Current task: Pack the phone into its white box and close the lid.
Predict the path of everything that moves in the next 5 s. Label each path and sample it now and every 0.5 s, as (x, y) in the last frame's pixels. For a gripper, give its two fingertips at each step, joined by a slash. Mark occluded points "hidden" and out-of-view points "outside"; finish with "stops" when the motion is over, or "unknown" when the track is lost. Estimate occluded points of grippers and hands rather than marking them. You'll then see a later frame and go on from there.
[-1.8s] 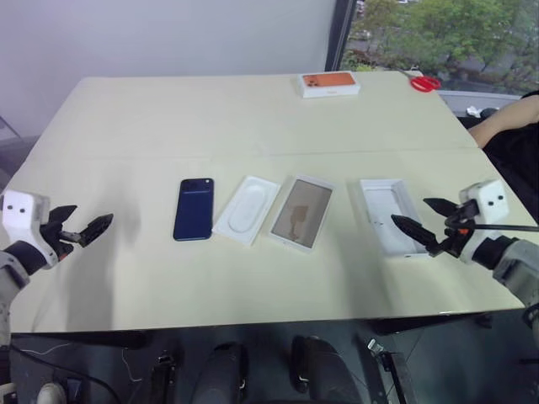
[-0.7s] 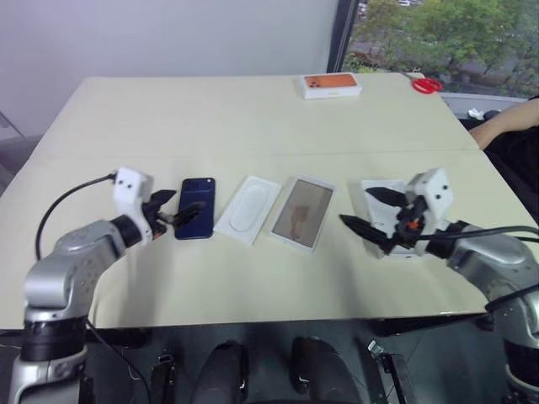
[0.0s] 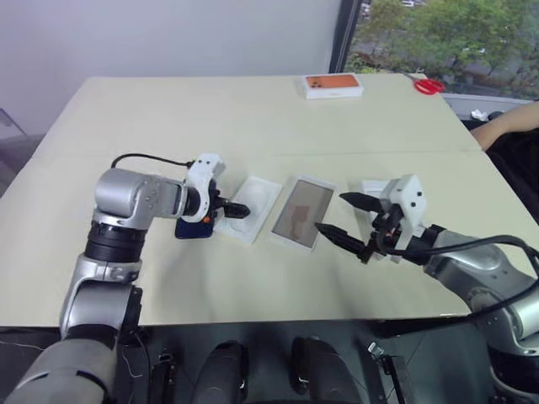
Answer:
white insert tray: (248, 210) (255, 211) (261, 204) (276, 190) (294, 194) (303, 205) (303, 211) stops
left gripper: (242, 211)/(250, 211) (242, 212)/(247, 211) (245, 204)/(248, 202) (259, 190)/(262, 189) (277, 193)/(281, 191) (288, 200)/(293, 199) (290, 200)/(300, 200) (254, 175)/(272, 181) (239, 205)/(252, 226) (241, 216)/(251, 241) (236, 212)/(247, 237)
right gripper: (315, 223)/(339, 195) (316, 223)/(341, 195) (319, 223)/(343, 195) (324, 224)/(349, 195) (333, 224)/(359, 197) (338, 226)/(365, 199) (337, 226)/(364, 199) (329, 210)/(344, 196) (313, 193)/(318, 189) (305, 184)/(309, 181) (298, 194)/(301, 191)

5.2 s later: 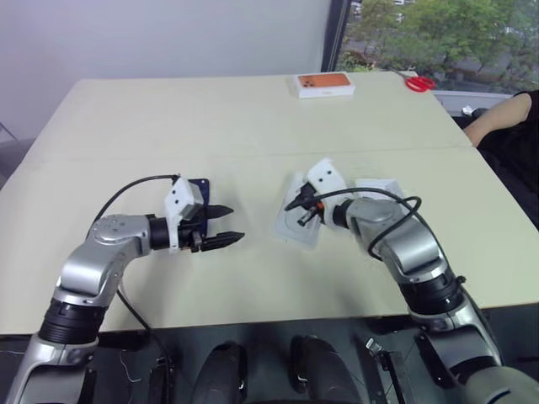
dark blue phone: (195, 209) (195, 209) (195, 209) (195, 209) (194, 209) (195, 205) (195, 202) (197, 199) (231, 193) (305, 197) (306, 203)
left gripper: (234, 210)/(245, 234) (213, 203)/(227, 222) (165, 187)/(189, 193) (168, 208)/(175, 205) (177, 213)/(196, 208) (187, 213)/(206, 207) (188, 215)/(202, 210) (188, 217)/(196, 213) (223, 213)/(228, 210) (294, 214)/(299, 210) (297, 219)/(302, 215)
right gripper: (296, 200)/(298, 197) (276, 216)/(279, 213) (257, 203)/(259, 200) (221, 206)/(224, 203) (200, 226)/(203, 223) (201, 226)/(204, 223) (215, 215)/(218, 212) (232, 202)/(235, 198) (287, 203)/(289, 199) (365, 219)/(367, 216) (365, 219)/(367, 216)

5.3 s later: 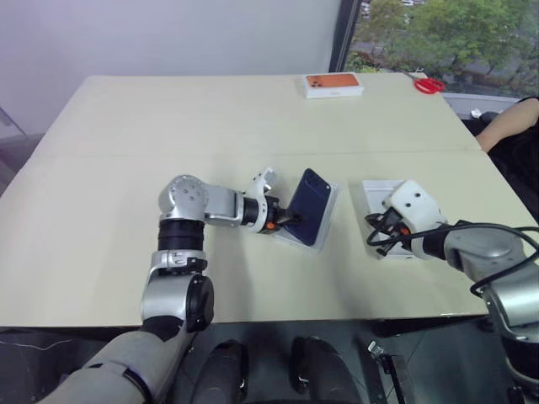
dark blue phone: (307, 207) (307, 208) (306, 210) (308, 213) (309, 214) (310, 216) (310, 227) stops
white box base with brown interior: (307, 215) (308, 215) (307, 215) (308, 215) (309, 215) (310, 219) (310, 228) stops
white box lid with blue phone picture: (395, 218) (395, 218) (395, 218) (395, 218) (395, 218) (395, 218) (395, 218) (395, 218) (395, 218) (398, 219) (307, 185)
left gripper: (298, 221)/(303, 218) (296, 221)/(310, 216) (293, 221)/(317, 214) (273, 196)/(282, 191) (268, 207)/(270, 207) (279, 234)/(280, 236) (286, 254)/(288, 255) (282, 252)/(284, 254) (276, 237)/(278, 239) (274, 234)/(275, 236) (242, 210)/(244, 212)
right gripper: (365, 219)/(366, 216) (360, 223)/(361, 220) (355, 226)/(357, 223) (351, 223)/(353, 221) (343, 224)/(345, 222) (333, 233)/(335, 230) (335, 246)/(337, 243) (342, 233)/(354, 221) (364, 223)/(389, 219) (366, 224)/(374, 223) (295, 192)/(300, 194)

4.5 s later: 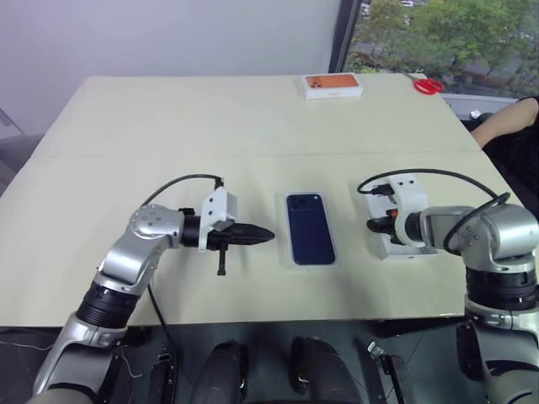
white box lid with blue phone picture: (398, 219) (307, 185) (274, 206) (277, 221) (294, 222) (291, 236) (293, 234) (298, 230) (303, 226) (307, 224) (309, 225)
left gripper: (274, 234)/(275, 236) (242, 210)/(244, 212) (235, 202)/(236, 204) (254, 207)/(256, 209) (287, 218)/(289, 220) (241, 217)/(243, 219) (254, 227)/(255, 229) (270, 228)/(272, 229) (275, 220)/(277, 221) (277, 216)/(279, 218) (279, 217)/(281, 219)
right gripper: (366, 224)/(374, 223) (295, 192)/(300, 194) (262, 203)/(271, 210) (280, 198)/(289, 206) (324, 174)/(330, 181) (332, 201)/(338, 201) (323, 217)/(327, 216) (320, 222)/(323, 220) (323, 220)/(327, 218) (326, 218)/(330, 217) (328, 219)/(331, 216)

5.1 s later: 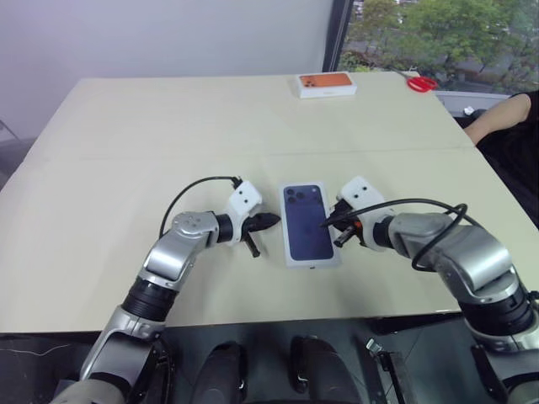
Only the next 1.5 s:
left gripper: (280, 217)/(281, 219) (281, 216)/(283, 218) (284, 184)/(286, 186) (292, 196)/(294, 198)
right gripper: (328, 219)/(331, 216) (330, 218)/(332, 216) (339, 223)/(343, 221) (318, 247)/(322, 246)

